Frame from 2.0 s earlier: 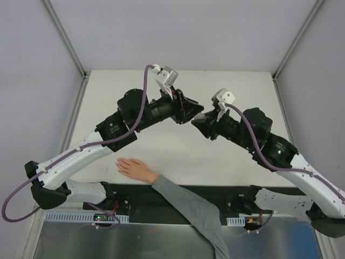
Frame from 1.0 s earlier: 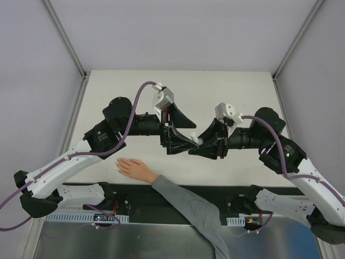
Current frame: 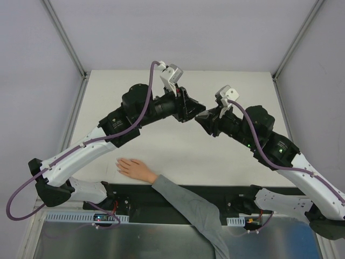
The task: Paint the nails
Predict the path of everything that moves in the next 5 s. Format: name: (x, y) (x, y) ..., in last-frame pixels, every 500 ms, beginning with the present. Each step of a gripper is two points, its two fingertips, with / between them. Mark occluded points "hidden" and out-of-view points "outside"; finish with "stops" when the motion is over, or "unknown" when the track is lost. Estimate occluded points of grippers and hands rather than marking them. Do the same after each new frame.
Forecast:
nail polish bottle with white cap: (203, 112) (201, 141) (200, 130) (200, 119) (203, 121) (204, 131) (201, 135) (203, 115) (205, 122) (205, 139) (203, 127)
robot's left gripper: (202, 104)/(206, 107) (204, 134)/(204, 136) (193, 114)/(198, 129) (194, 100)/(206, 111) (199, 104)/(206, 109) (206, 129)/(206, 131) (194, 116)/(199, 133) (196, 101)/(206, 110) (210, 112)/(211, 113) (207, 139)/(204, 146) (186, 102)/(195, 114)
robot's right gripper: (196, 117)/(200, 113) (192, 152)/(191, 147) (192, 141)/(193, 136) (193, 124)/(196, 120) (195, 122)/(198, 118) (194, 149)/(194, 143) (192, 144)/(193, 139) (196, 121)/(199, 117) (199, 121)/(202, 118) (194, 161)/(192, 156) (192, 129)/(194, 124)

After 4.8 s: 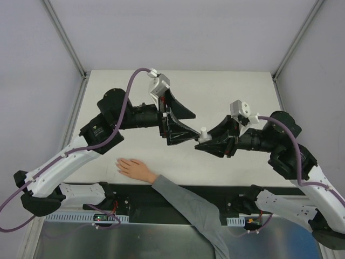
nail polish bottle with white cap: (204, 135) (201, 115) (205, 115) (206, 142) (202, 140) (201, 124) (201, 127) (202, 145) (200, 128) (204, 121) (202, 149)
robot's left gripper: (196, 116)/(200, 133) (188, 96)/(197, 102) (204, 105)/(211, 110) (211, 134)/(211, 136) (196, 119)/(200, 133) (191, 101)/(201, 107) (209, 114)/(210, 115) (207, 140)/(206, 145) (190, 105)/(198, 117) (205, 112)/(208, 115) (207, 145)/(206, 148)
robot's right gripper: (194, 144)/(195, 139) (194, 121)/(197, 118) (197, 119)/(201, 116) (198, 149)/(199, 144) (193, 145)/(194, 140) (192, 124)/(196, 121) (196, 124)/(199, 120) (192, 160)/(190, 155) (193, 135)/(194, 130) (196, 125)/(199, 121) (195, 163)/(194, 157)

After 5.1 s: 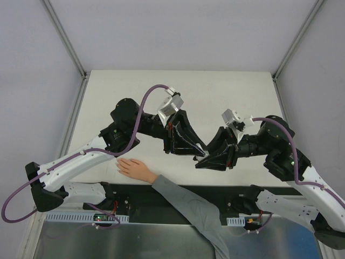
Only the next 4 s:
nail polish bottle with white cap: (202, 152) (203, 136) (205, 121) (202, 115) hidden hidden hidden hidden (189, 131)
robot's left gripper: (207, 146)/(205, 150) (193, 115)/(200, 132) (204, 117)/(206, 119) (202, 109)/(203, 110) (193, 111)/(195, 112) (191, 118)/(193, 119) (191, 125)/(193, 125) (190, 126)/(194, 127) (183, 118)/(199, 123)
robot's right gripper: (195, 165)/(194, 160) (196, 142)/(197, 136) (198, 128)/(201, 123) (201, 133)/(216, 119) (225, 142)/(243, 133) (228, 144)/(247, 135) (229, 145)/(248, 137) (230, 145)/(248, 138) (232, 145)/(253, 138)

